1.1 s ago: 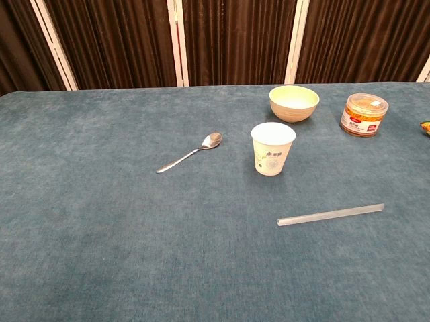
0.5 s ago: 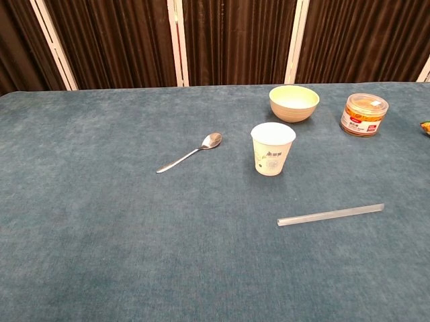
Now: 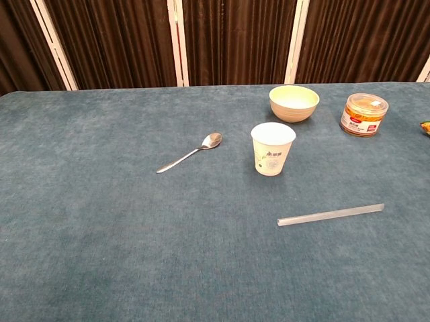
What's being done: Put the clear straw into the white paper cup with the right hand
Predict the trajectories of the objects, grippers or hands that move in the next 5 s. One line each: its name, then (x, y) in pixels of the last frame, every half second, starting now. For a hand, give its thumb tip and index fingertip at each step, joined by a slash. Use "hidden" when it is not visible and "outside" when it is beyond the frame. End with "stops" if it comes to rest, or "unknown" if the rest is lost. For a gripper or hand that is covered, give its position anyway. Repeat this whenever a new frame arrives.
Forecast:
clear plastic straw: (331, 215) (331, 215) (331, 215) (331, 215) (330, 215) (329, 215) (314, 157) (298, 73) (287, 60) (279, 81) (281, 96)
right robot hand: outside outside (369, 211)/(358, 189) (346, 213)/(341, 197) (336, 220)/(333, 206) (334, 219)/(333, 211) (321, 164)/(320, 156) (303, 82)/(303, 77) (285, 67)/(286, 64) (275, 87)/(278, 84) (273, 94)/(279, 91)

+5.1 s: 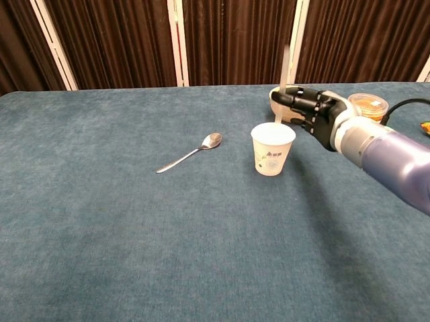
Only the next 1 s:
clear plastic straw: (281, 99) (289, 125) (292, 129)
right robot hand: (273, 96)/(279, 92) (270, 101)/(275, 93) (312, 76)/(316, 54)

